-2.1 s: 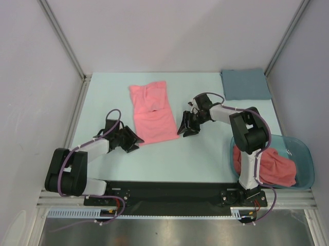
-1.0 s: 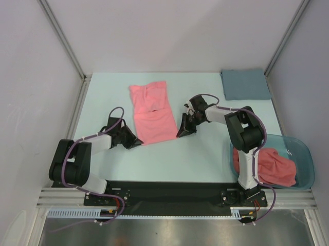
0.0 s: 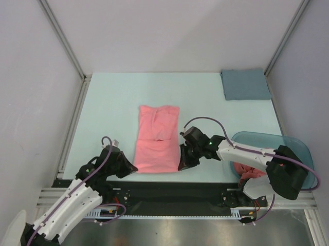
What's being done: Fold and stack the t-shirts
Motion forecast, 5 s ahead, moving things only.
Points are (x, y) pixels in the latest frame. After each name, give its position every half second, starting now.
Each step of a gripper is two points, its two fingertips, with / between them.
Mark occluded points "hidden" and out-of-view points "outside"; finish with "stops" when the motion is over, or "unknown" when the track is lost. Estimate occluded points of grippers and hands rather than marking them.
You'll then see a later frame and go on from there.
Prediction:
pink t-shirt: (158, 140) (157, 134) (157, 128) (157, 124) (157, 123) (157, 122) (157, 121) (157, 121) (157, 120) (159, 115) (161, 111)
robot's left gripper: (136, 169)/(136, 169) (135, 140)/(135, 140) (139, 118)/(139, 118) (142, 109)/(142, 109) (143, 110)/(143, 110) (143, 108)/(143, 108) (137, 100)/(142, 98) (142, 104)/(142, 104) (152, 108)/(152, 108) (150, 99)/(150, 99) (144, 94)/(144, 94)
robot's right gripper: (179, 169)/(179, 169) (175, 133)/(175, 133) (175, 115)/(175, 115) (176, 110)/(176, 110) (177, 109)/(177, 109) (176, 107)/(176, 107) (177, 104)/(179, 105) (174, 105)/(177, 106) (169, 108)/(169, 108) (170, 102)/(170, 102) (182, 95)/(184, 96)

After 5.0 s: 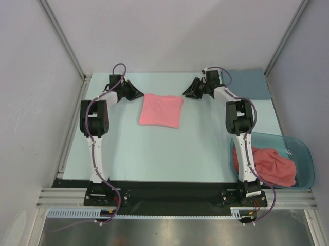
pink t-shirt: (161, 111) (161, 111) (161, 111) (161, 111) (160, 110) (163, 108) (185, 99) (207, 90) (216, 83) (222, 80) (225, 79)
robot's left gripper: (143, 94)/(143, 94) (140, 96)/(142, 94) (158, 111)/(160, 110) (151, 109)/(153, 109) (150, 114)/(152, 113) (149, 112)/(151, 111) (139, 115)/(142, 114) (142, 127)/(144, 126) (145, 132)/(147, 132) stops
robot's right gripper: (184, 94)/(186, 96) (183, 102)/(190, 107) (180, 107)/(186, 113) (178, 111)/(183, 116) (169, 111)/(172, 114) (174, 109)/(174, 109) (199, 96)/(199, 96) (218, 79)/(218, 79) (226, 74)/(226, 74) (232, 70)/(232, 70) (234, 70)/(234, 70)

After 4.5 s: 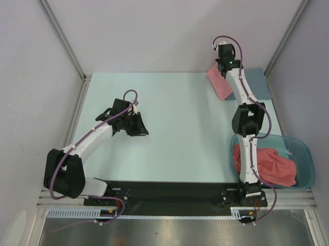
pink t-shirt: (223, 80) (225, 79) (227, 77) (228, 77) (228, 77) (229, 78) (233, 79) (237, 80) (242, 82) stops
robot's right gripper: (232, 70)/(232, 70) (234, 70)/(234, 70) (236, 66)/(236, 66) (235, 66)/(235, 66) (231, 68)/(231, 68) (237, 67)/(237, 67) (243, 70)/(243, 70) (249, 72)/(249, 72) (254, 81)/(254, 81) (254, 79)/(254, 79) (254, 83)/(260, 83)

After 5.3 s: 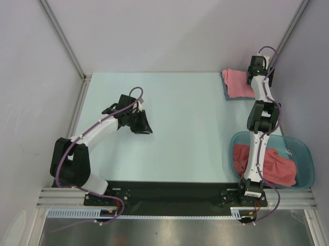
robot's right gripper: (255, 83)/(269, 85) (244, 66)/(255, 71) (219, 72)/(231, 75) (223, 71)/(233, 72) (226, 75)/(232, 75) (233, 72)/(233, 72) (224, 76)/(227, 76) (222, 69)/(228, 69) (230, 70)/(230, 70) (229, 75)/(229, 75) (228, 68)/(228, 68)

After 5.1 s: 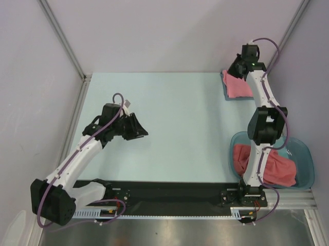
robot's left gripper: (144, 135)/(147, 133) (145, 132)/(149, 131) (146, 128)/(150, 128) (145, 123)/(148, 122) (145, 128)/(149, 127) (143, 137)/(147, 136) (142, 141)/(146, 141) stops
robot's right gripper: (229, 73)/(229, 73) (254, 73)/(256, 75) (253, 76)/(254, 78) (252, 80)/(254, 82) (267, 59)/(272, 63) (261, 74)/(267, 79) (259, 78)/(263, 82) (259, 75)/(264, 79) (260, 77)/(261, 77) (260, 72)/(260, 72) (258, 75)/(266, 81)

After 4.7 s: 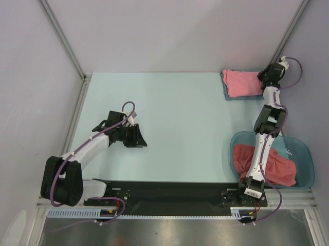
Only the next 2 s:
robot's left gripper: (143, 146)/(146, 145) (144, 136)/(148, 135) (141, 131)/(147, 129) (136, 143)/(144, 140) (136, 147)/(142, 144)
robot's right gripper: (260, 73)/(262, 74) (258, 70)/(269, 77) (221, 71)/(238, 78) (207, 132)/(219, 137) (208, 141)/(220, 146)

